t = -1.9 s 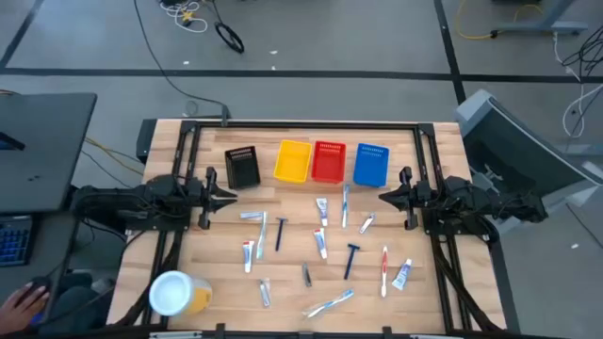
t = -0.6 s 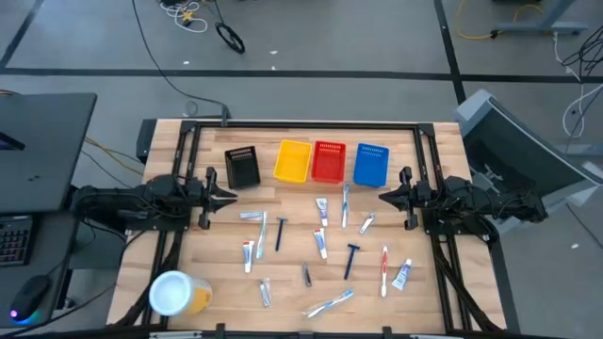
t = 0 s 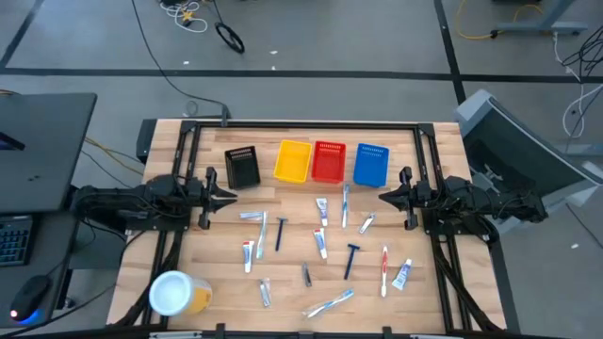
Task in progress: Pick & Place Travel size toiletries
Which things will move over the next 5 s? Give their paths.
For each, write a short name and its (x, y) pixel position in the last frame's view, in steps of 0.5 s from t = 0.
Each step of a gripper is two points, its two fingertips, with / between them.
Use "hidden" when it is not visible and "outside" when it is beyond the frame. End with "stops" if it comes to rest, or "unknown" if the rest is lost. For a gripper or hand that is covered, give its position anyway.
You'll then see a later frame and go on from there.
robot's left gripper: (237, 197)/(237, 200) (237, 197)/(237, 200) (237, 197)/(237, 200) (237, 197)/(237, 200) (237, 197)/(237, 200) (237, 197)/(237, 200) (237, 195)/(237, 198) (236, 193)/(236, 196) (236, 188)/(236, 191) (241, 183)/(242, 188) (246, 194)/(248, 201)

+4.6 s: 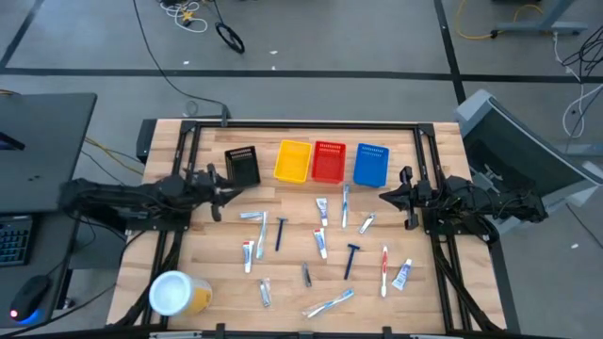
nail clipper in clear wrapper: (252, 216) (252, 216) (252, 216) (252, 214) (253, 213) (264, 203) (259, 171) (253, 166) (248, 162) (246, 164) (244, 166)
robot's left gripper: (242, 184)/(243, 191) (246, 198)/(248, 205) (245, 210)/(246, 217) (245, 212)/(245, 219) (248, 212)/(248, 215) (259, 202)/(260, 204) (252, 172)/(253, 175) (236, 166)/(239, 168) (239, 167)/(243, 171) (241, 156)/(247, 165) (259, 149)/(262, 159)
robot's right gripper: (380, 196)/(380, 196) (380, 196)/(380, 196) (381, 187)/(381, 186) (395, 156)/(395, 156) (388, 164)/(389, 162) (380, 172)/(382, 169) (378, 173)/(380, 169) (376, 174)/(378, 171) (374, 175)/(376, 171) (368, 184)/(370, 177) (363, 205)/(363, 197)

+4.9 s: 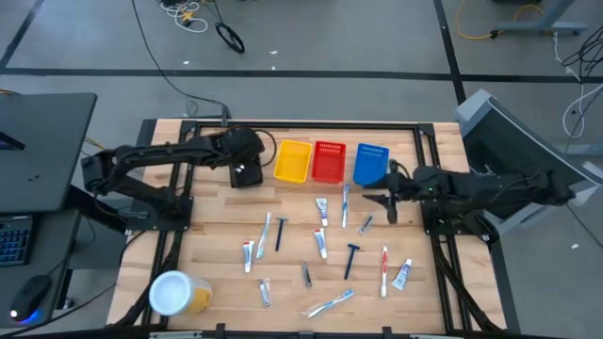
silver nail clipper: (367, 223) (367, 223) (367, 223) (367, 223) (367, 223) (362, 222) (341, 205) (319, 180) (316, 179) (310, 177) (305, 173)
robot's left gripper: (256, 147)/(260, 158) (271, 159)/(274, 170) (274, 158)/(277, 169) (274, 159)/(277, 169) (274, 158)/(277, 169) (274, 158)/(277, 169) (280, 166)/(281, 177) (293, 169)/(295, 178) (304, 167)/(307, 176) stops
robot's right gripper: (363, 198)/(363, 190) (367, 221)/(366, 213) (367, 224)/(366, 217) (371, 224)/(369, 217) (374, 226)/(371, 219) (369, 225)/(368, 221) (340, 212)/(340, 207) (323, 182)/(324, 178) (321, 183)/(321, 179) (314, 181)/(314, 177) (309, 178)/(310, 174)

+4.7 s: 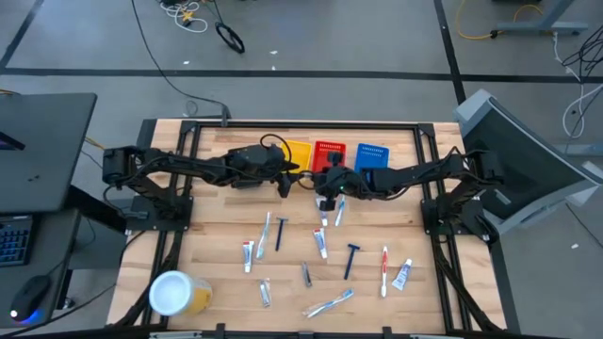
silver nail clipper: (307, 175) (304, 171) (300, 167) (292, 164) (265, 165) (249, 167) (249, 170) hidden hidden hidden (246, 174)
robot's left gripper: (299, 167)/(304, 175) (300, 169)/(303, 173) (300, 170)/(301, 171) (287, 159)/(287, 160) (239, 158)/(241, 158) (243, 165)/(244, 166) (244, 165)/(248, 167) (254, 163)/(261, 168) (273, 167)/(278, 173) (273, 169)/(279, 175) (277, 205)/(281, 211)

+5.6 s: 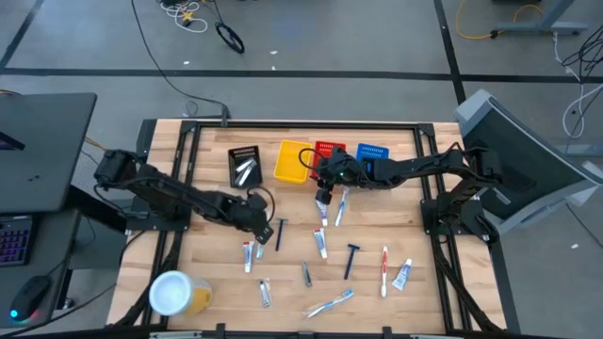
wrapped white toothbrush: (264, 235) (264, 235) (264, 235) (260, 227) (279, 185) (291, 160) (294, 157) stops
robot's left gripper: (262, 219)/(268, 225) (265, 218)/(271, 224) (267, 225)/(271, 229) (270, 216)/(271, 217) (291, 174)/(291, 175) (303, 145)/(303, 145) (302, 152)/(304, 154) (300, 147)/(306, 153) (301, 136)/(306, 142) stops
robot's right gripper: (311, 177)/(314, 170) (311, 177)/(313, 170) (311, 177)/(313, 170) (311, 177)/(314, 170) (311, 178)/(314, 171) (321, 186)/(324, 180) (326, 192)/(330, 187) (338, 205)/(344, 202) (340, 204)/(346, 202) (343, 206)/(346, 205) (348, 206)/(350, 205)

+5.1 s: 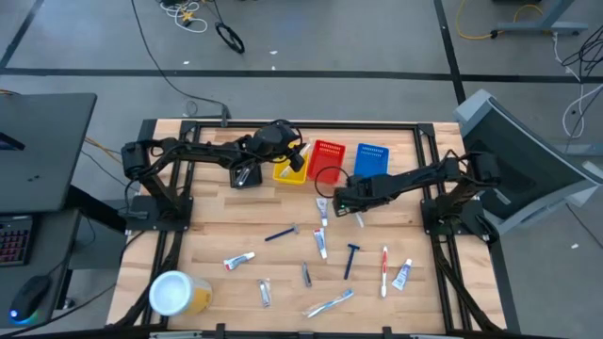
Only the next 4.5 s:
wrapped blue and white toothbrush: (354, 206) (339, 197) (335, 190) (331, 183) (326, 178) (321, 175) (319, 175) (319, 174) (319, 172) (319, 167)
robot's left gripper: (300, 138)/(305, 144) (310, 155)/(312, 163) (308, 151)/(310, 158) (313, 173)/(314, 180) (306, 177)/(308, 184) (308, 177)/(309, 183) (308, 179)/(308, 182) (307, 176)/(307, 179) (306, 174)/(307, 178) (305, 168)/(306, 171)
robot's right gripper: (354, 204)/(356, 204) (341, 202)/(342, 199) (334, 175)/(333, 173) (326, 178)/(325, 175) (322, 175)/(322, 172) (321, 176)/(321, 174) (320, 179)/(319, 177) (319, 177)/(319, 175) (319, 176)/(319, 173) (317, 169)/(317, 166)

